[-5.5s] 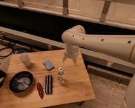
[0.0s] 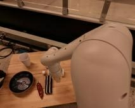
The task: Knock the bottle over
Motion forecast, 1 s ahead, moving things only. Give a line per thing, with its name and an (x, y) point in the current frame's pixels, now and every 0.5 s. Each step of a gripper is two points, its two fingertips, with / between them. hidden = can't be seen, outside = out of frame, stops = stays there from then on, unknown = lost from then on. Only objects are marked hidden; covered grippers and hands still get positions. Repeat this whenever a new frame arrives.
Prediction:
robot's right gripper: (58, 82)/(59, 82) (55, 82)/(56, 82) (51, 77)/(60, 76)

